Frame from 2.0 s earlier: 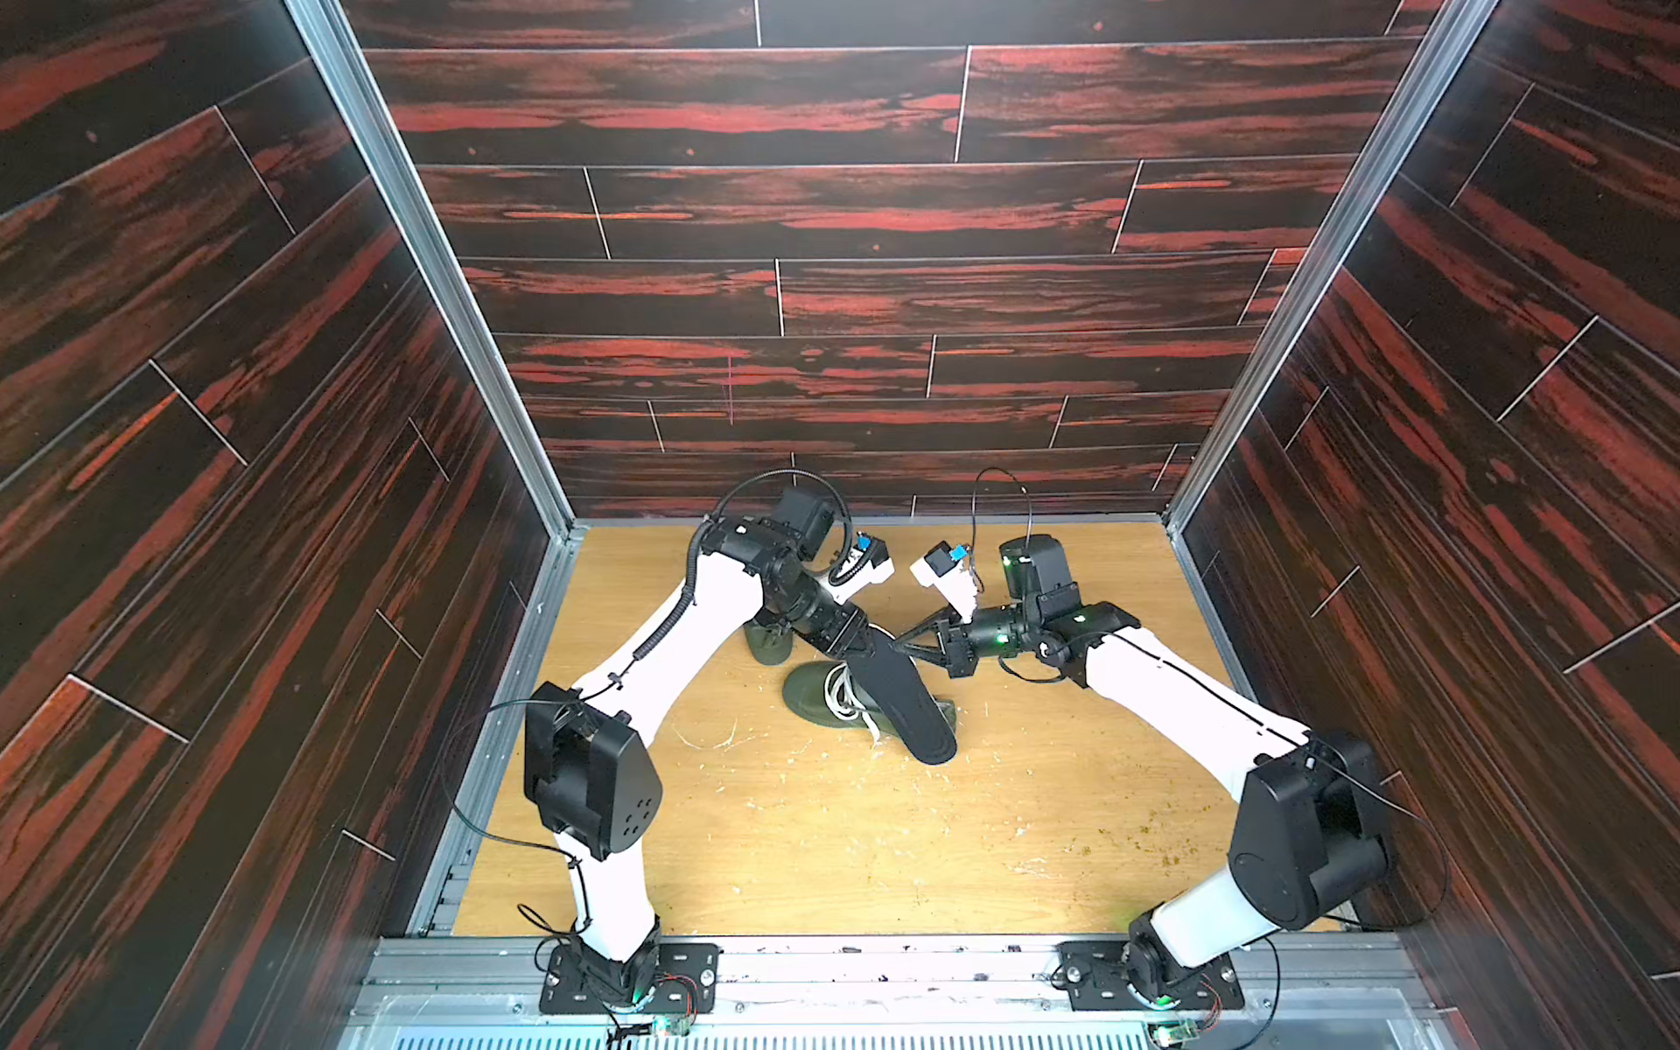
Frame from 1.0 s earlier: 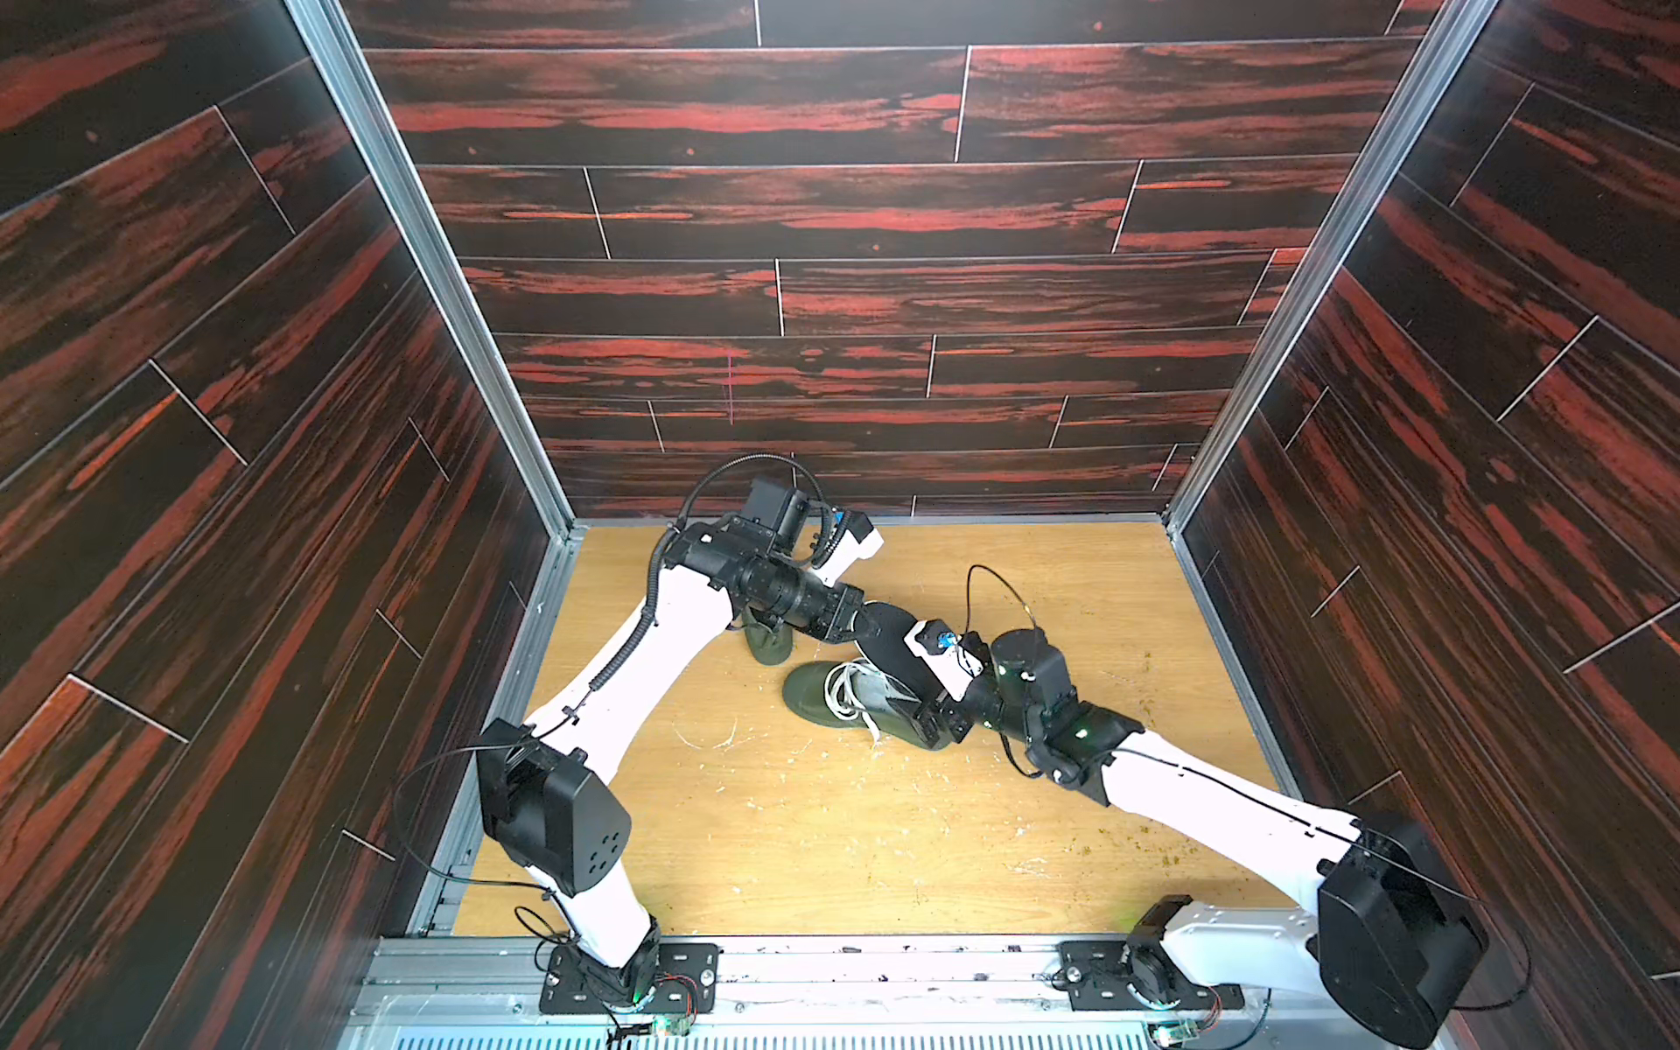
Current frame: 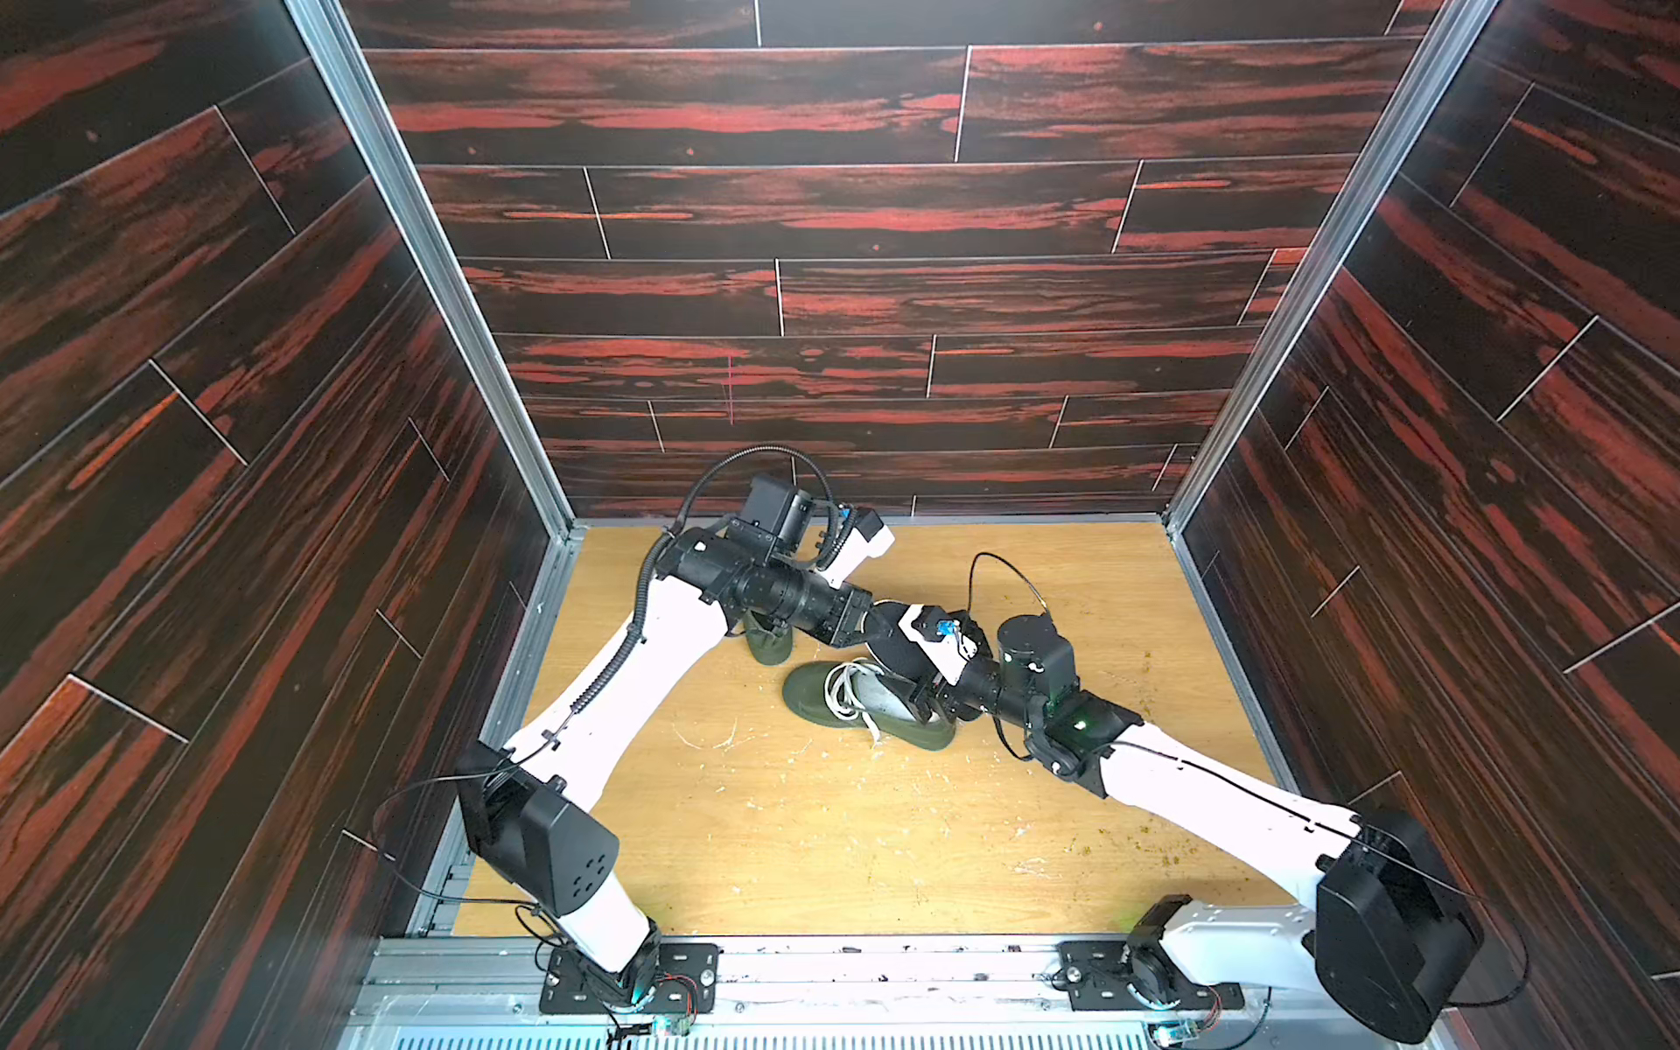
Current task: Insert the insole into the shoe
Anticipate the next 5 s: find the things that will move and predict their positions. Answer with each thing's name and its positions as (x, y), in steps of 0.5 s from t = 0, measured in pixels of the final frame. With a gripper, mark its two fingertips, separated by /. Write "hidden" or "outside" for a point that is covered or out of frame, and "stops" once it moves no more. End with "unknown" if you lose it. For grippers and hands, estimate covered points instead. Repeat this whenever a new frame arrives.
black insole: (919, 664) (924, 665) (929, 666) (935, 667) (979, 672) (995, 698) (985, 713) (976, 736) (969, 750) stops
robot's left gripper: (891, 633)/(891, 633) (887, 632)/(887, 632) (886, 632)/(886, 632) (873, 621)/(885, 625) (807, 601)/(837, 608) (836, 678)/(868, 685) (852, 692)/(858, 692) (863, 681)/(863, 681) (877, 671)/(877, 671) stops
robot's right gripper: (878, 677)/(914, 624) (891, 670)/(914, 634) (896, 667)/(913, 640) (900, 666)/(915, 646) (942, 665)/(964, 650) (962, 692)/(986, 681) (954, 703)/(977, 693) (937, 740)/(957, 729) (936, 752)/(955, 740) stops

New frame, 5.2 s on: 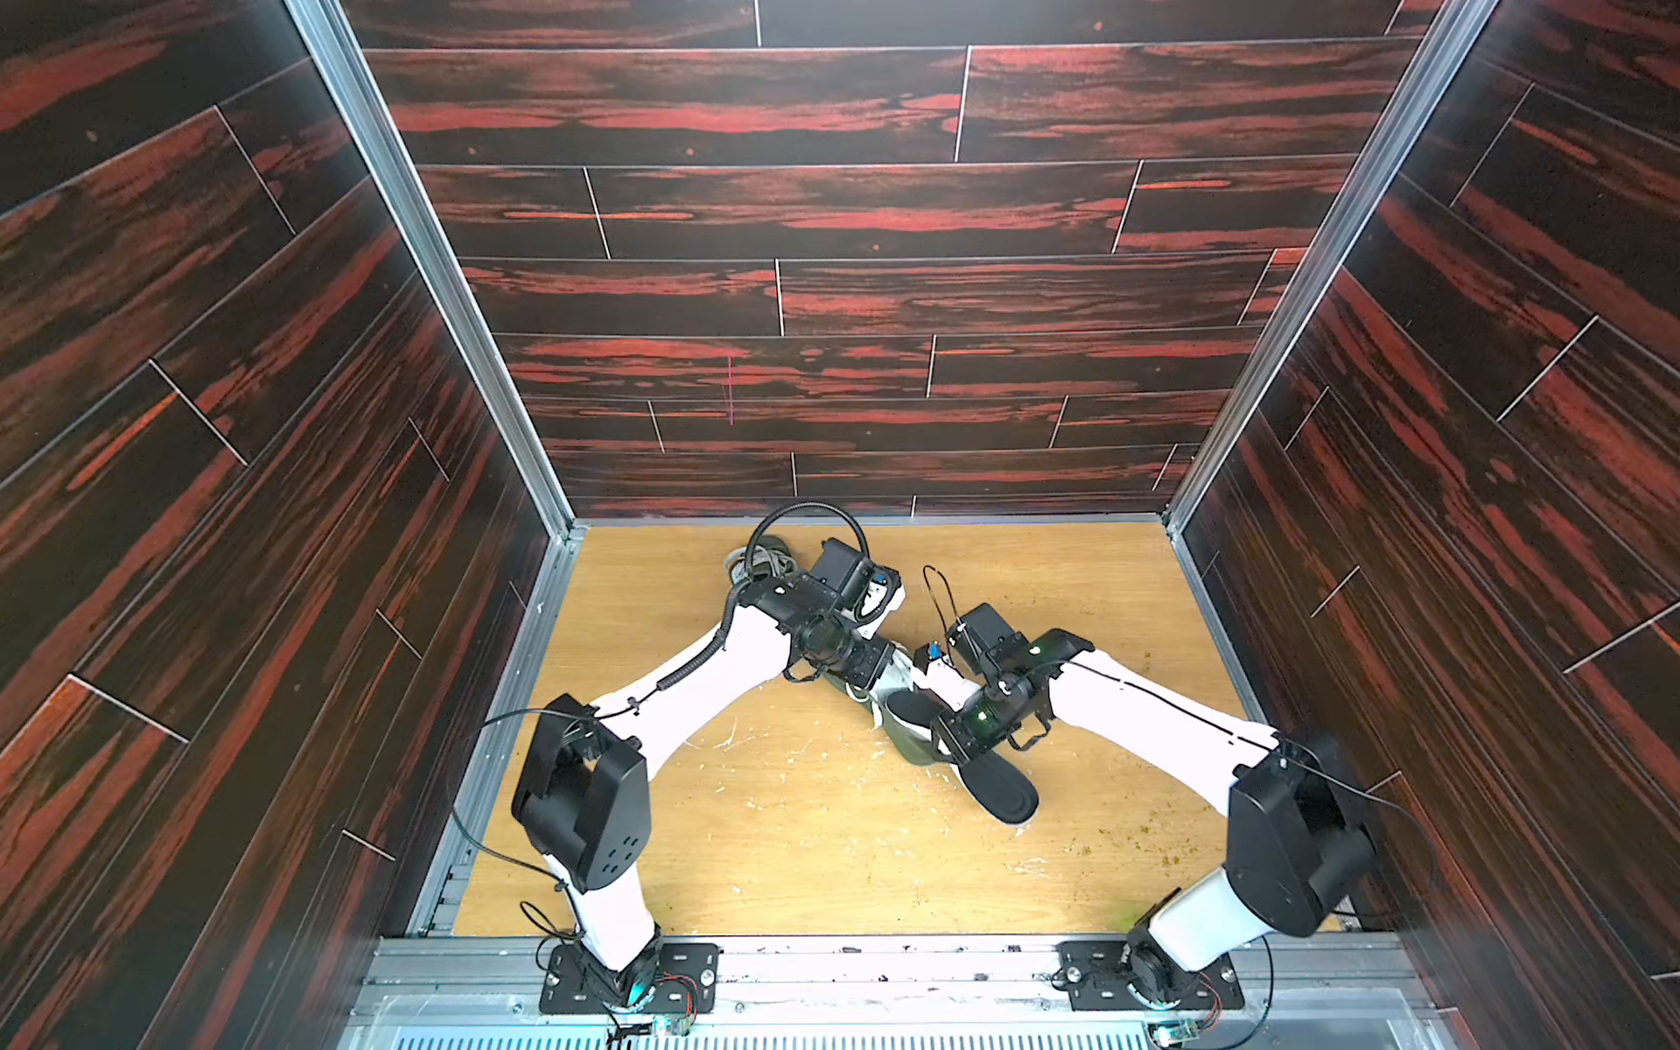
black insole: (963, 756) (950, 730) (941, 722) (932, 714) (937, 711) (942, 709) (948, 706) (943, 714) (938, 718) (928, 712) (919, 705)
robot's right gripper: (933, 757)/(952, 745) (922, 731)/(939, 715) (903, 729)/(919, 707) (877, 731)/(900, 698) (892, 701)/(929, 673) (952, 685)/(985, 684) (937, 686)/(954, 685) (925, 690)/(930, 690) (919, 693)/(922, 693) (909, 682)/(912, 682) (890, 670)/(895, 669)

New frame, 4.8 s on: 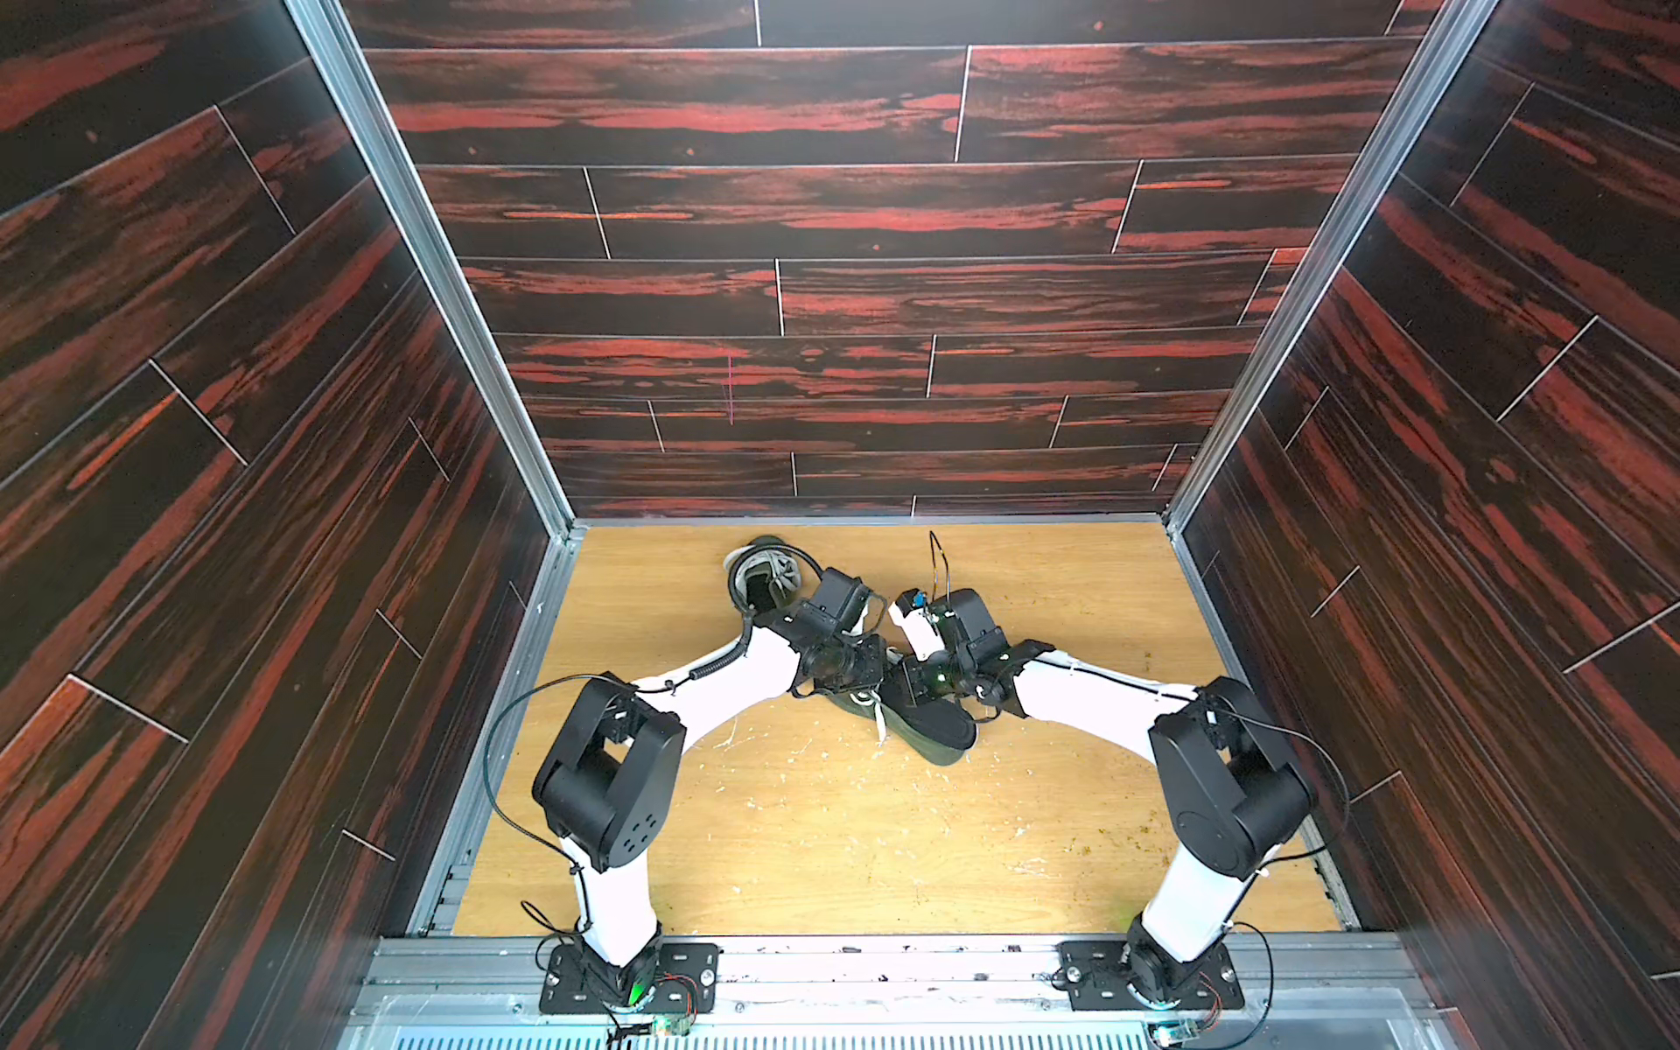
robot's right gripper: (891, 676)/(893, 675) (889, 675)/(915, 669) (955, 700)/(970, 697) (936, 701)/(939, 701) (922, 701)/(924, 701) (927, 711)/(945, 708) (927, 685)/(963, 677) (944, 702)/(977, 698) (957, 704)/(987, 696) (923, 690)/(941, 689) (932, 701)/(962, 692)

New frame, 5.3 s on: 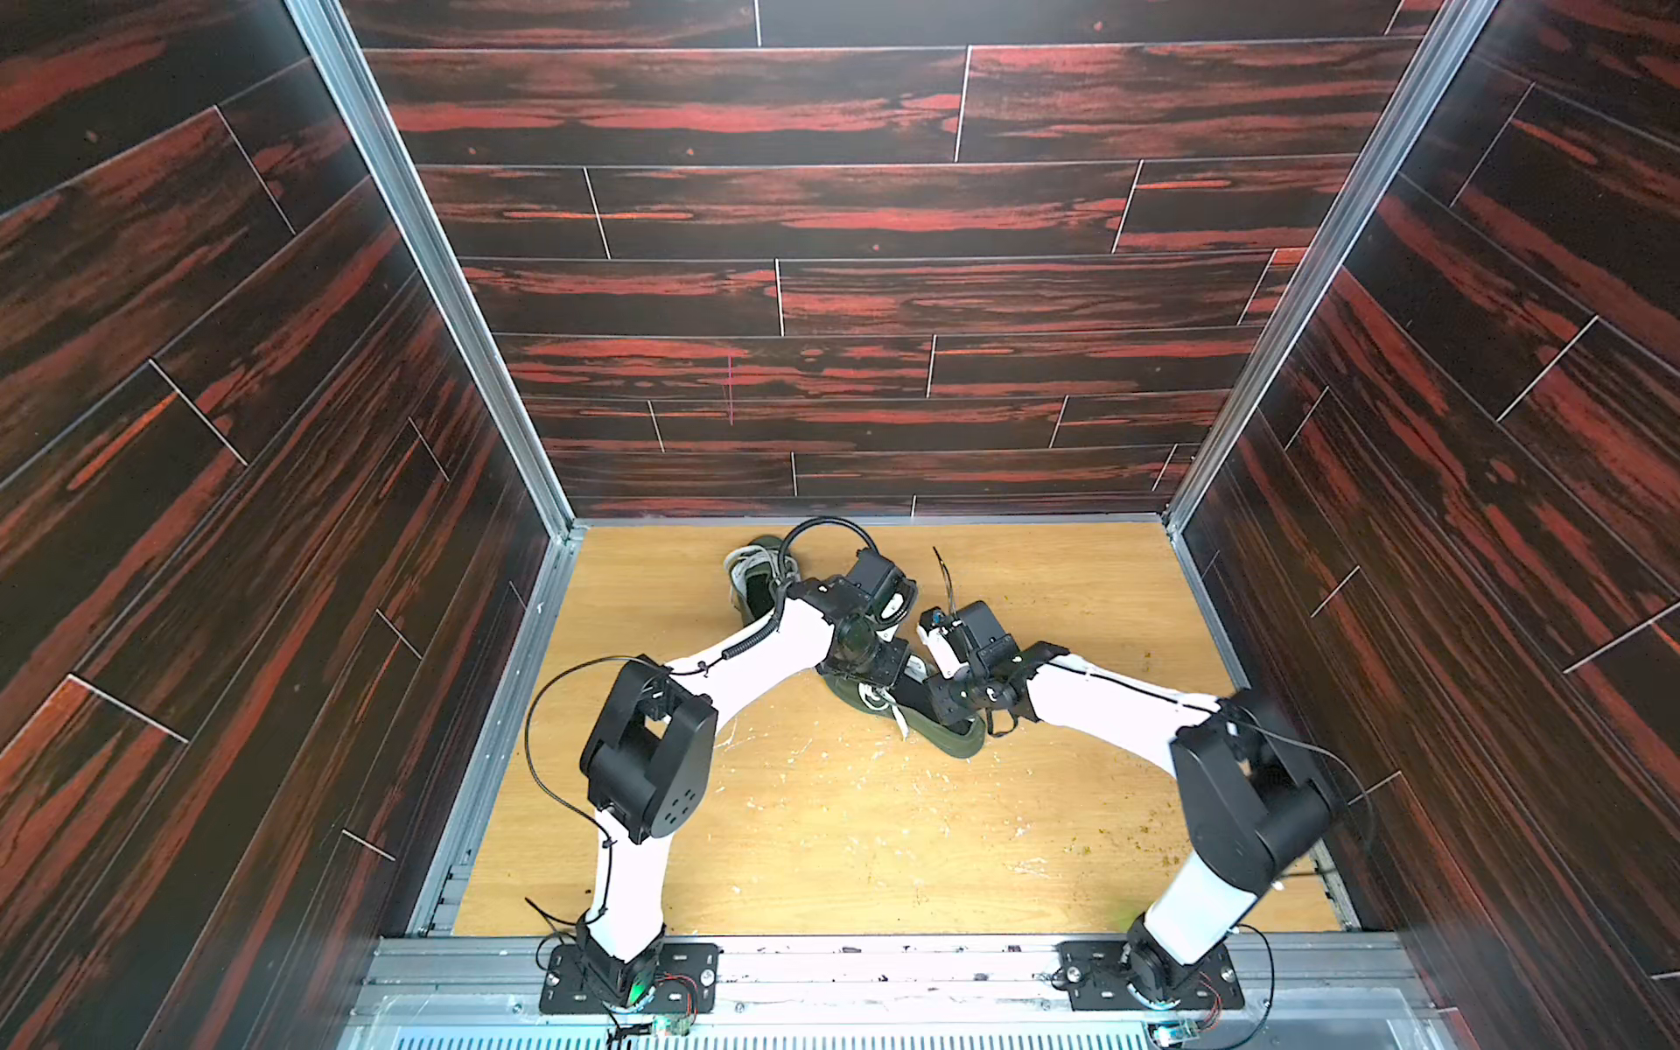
black insole: (911, 696) (906, 703) (893, 702) (880, 698) (869, 692) (855, 671) (849, 664) stops
green shoe with white laces: (900, 698) (900, 703) (888, 702) (876, 697) (866, 689) (852, 668) stops
green shoe with white laces: (764, 598) (764, 598) (764, 598) (764, 598) (764, 598) (764, 631) (783, 657) stops
robot's left gripper: (895, 678)/(895, 678) (880, 665)/(902, 670) (792, 588)/(825, 581) (772, 627)/(802, 620) (779, 612)/(797, 610) (779, 650)/(780, 650) (809, 679)/(809, 679) (800, 696)/(801, 696) (765, 652)/(826, 644) (607, 661)/(671, 651) (593, 678)/(654, 660)
robot's right gripper: (929, 698)/(955, 685) (930, 690)/(931, 690) (921, 702)/(922, 702) (909, 699)/(909, 699) (896, 693)/(896, 693) (880, 671)/(881, 672) (872, 668)/(872, 669) (865, 666)/(871, 671) (865, 639)/(896, 655) (1017, 615)/(1076, 629) (1093, 657)/(1159, 669)

